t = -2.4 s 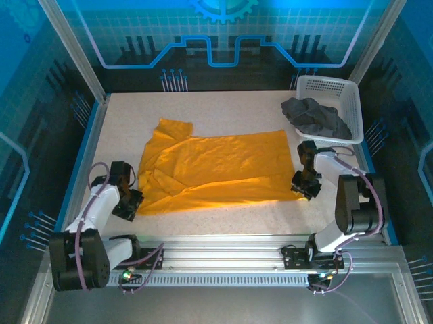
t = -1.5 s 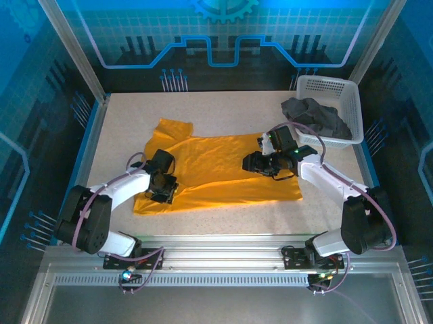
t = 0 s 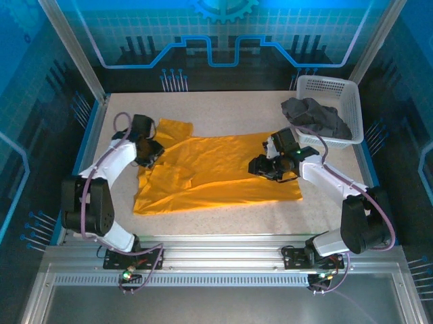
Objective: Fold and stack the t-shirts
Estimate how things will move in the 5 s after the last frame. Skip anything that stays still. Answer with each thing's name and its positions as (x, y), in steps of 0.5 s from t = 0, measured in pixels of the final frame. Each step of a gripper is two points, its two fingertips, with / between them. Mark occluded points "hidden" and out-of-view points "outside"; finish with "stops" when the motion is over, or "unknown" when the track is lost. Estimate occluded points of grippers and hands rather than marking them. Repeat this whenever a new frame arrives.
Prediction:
orange t-shirt: (213, 169) (213, 169) (213, 169) (213, 169) (213, 169) (210, 167) (209, 165) (209, 165) (189, 174) (185, 176) (185, 176)
robot's left gripper: (151, 159)/(158, 153) (157, 168)/(163, 159) (155, 163)/(160, 155) (135, 165)/(141, 156) (131, 179)/(134, 175) (129, 161)/(130, 161) (117, 157)/(124, 152) (149, 185)/(152, 181) (125, 196)/(128, 191) (121, 146)/(127, 138) (133, 112)/(139, 106)
robot's right gripper: (251, 167)/(258, 171) (241, 169)/(250, 173) (239, 167)/(246, 170) (241, 170)/(249, 173) (240, 174)/(248, 177) (243, 179)/(250, 182) (246, 183)/(254, 185) (237, 189)/(245, 190) (220, 200)/(228, 200) (226, 157)/(235, 158) (232, 136)/(240, 139)

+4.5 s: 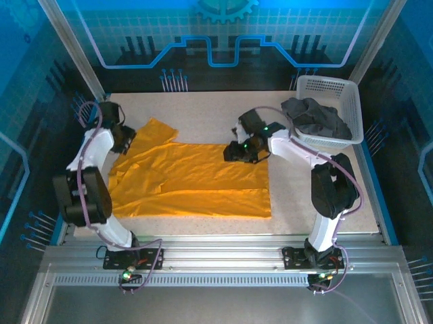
orange t-shirt: (185, 176) (185, 176) (185, 176) (185, 176) (185, 176) (185, 176) (185, 176) (192, 167) (196, 167) (197, 175) (196, 179)
robot's left gripper: (121, 145)/(127, 137) (134, 112)/(139, 105) (143, 119)/(150, 113) (146, 122)/(153, 117) (150, 123)/(151, 123) (150, 112)/(151, 112) (153, 116)/(153, 115) (153, 102)/(154, 102) (149, 113)/(150, 113) (126, 156)/(126, 155) (119, 178)/(119, 178)
robot's right gripper: (227, 156)/(236, 157) (232, 137)/(241, 139) (234, 141)/(243, 144) (236, 141)/(244, 144) (250, 138)/(258, 141) (264, 138)/(271, 141) (265, 140)/(269, 142) (270, 132)/(270, 132) (271, 129)/(272, 129) (274, 139)/(275, 139) (277, 161)/(277, 161)

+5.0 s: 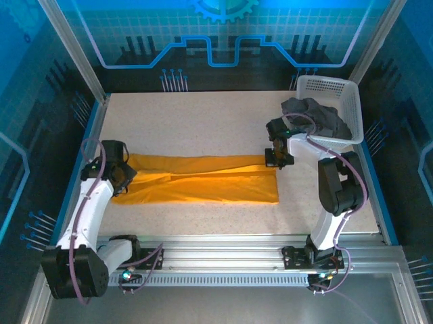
orange t-shirt: (196, 179) (196, 179) (196, 179) (200, 177) (216, 172) (219, 171) (219, 171) (212, 167) stops
robot's left gripper: (119, 177)/(119, 177) (120, 183)/(120, 183) (121, 183)/(121, 183) (127, 185)/(129, 183) (157, 184)/(167, 177) (133, 155)/(143, 146) (140, 156)/(144, 154) (131, 145)/(131, 144) (125, 147)/(134, 142) (158, 155)/(168, 150) (169, 167)/(177, 163)
robot's right gripper: (277, 161)/(278, 161) (275, 164)/(281, 165) (269, 169)/(273, 171) (270, 168)/(274, 169) (286, 155)/(291, 156) (265, 148)/(272, 150) (257, 157)/(264, 159) (256, 162)/(263, 163) (252, 162)/(261, 162) (233, 145)/(243, 146) (231, 146)/(241, 148)

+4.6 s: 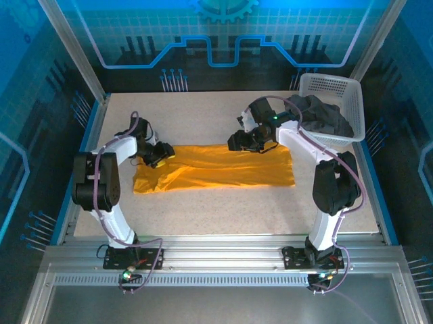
robot's left gripper: (162, 159)/(171, 155) (170, 168)/(179, 164) (185, 185)/(192, 182) (185, 170)/(191, 167) (194, 174)/(200, 172) (160, 163)/(167, 158) (141, 171)/(148, 166) (142, 176)/(149, 172) (147, 170)/(148, 170) (145, 167)/(146, 167) (142, 154)/(143, 154)
robot's right gripper: (231, 145)/(241, 147) (231, 146)/(241, 147) (231, 145)/(241, 147) (231, 149)/(240, 151) (232, 151)/(241, 153) (230, 151)/(239, 153) stops

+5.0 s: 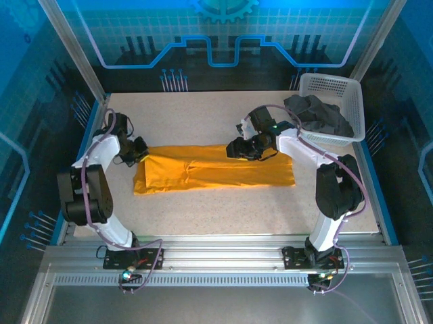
orange t-shirt: (212, 167) (212, 167) (211, 167) (216, 166) (221, 165) (227, 157) stops
robot's left gripper: (142, 155)/(143, 154) (142, 155)/(143, 155) (130, 155)/(138, 151) (157, 162)/(161, 158) (175, 144)/(178, 140) (225, 112)/(229, 107) (216, 102)/(222, 94) (191, 180)/(199, 174) (199, 211)/(208, 206) (206, 209)/(210, 208) (206, 210)/(206, 210)
robot's right gripper: (228, 153)/(237, 155) (229, 154)/(238, 157) (238, 157)/(247, 159) (265, 153)/(270, 153) (267, 173)/(272, 172) (235, 195)/(242, 196) (234, 180)/(245, 183) (247, 205)/(257, 209) (249, 212)/(254, 214) (251, 212)/(252, 213) (253, 215)/(253, 215)

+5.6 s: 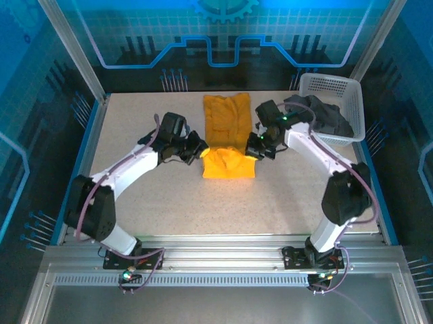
orange t-shirt: (228, 136) (227, 134) (227, 134) (227, 133) (227, 133) (228, 134) (229, 137) (230, 143) (233, 155) (236, 161) (237, 165)
robot's left gripper: (207, 146)/(207, 145) (207, 130)/(207, 130) (204, 130)/(209, 124) (196, 167)/(202, 158) (203, 163)/(207, 157) (198, 167)/(204, 160) (207, 171)/(211, 166) (204, 178)/(204, 178) (200, 192)/(208, 184) (205, 199)/(211, 194) (211, 200)/(212, 200)
robot's right gripper: (250, 153)/(250, 153) (249, 139)/(250, 139) (243, 128)/(251, 132) (257, 152)/(266, 158) (247, 163)/(254, 169) (249, 164)/(250, 164) (250, 167)/(251, 167) (249, 176)/(250, 176) (254, 188)/(254, 188) (257, 196)/(257, 197) (258, 201)/(258, 201)

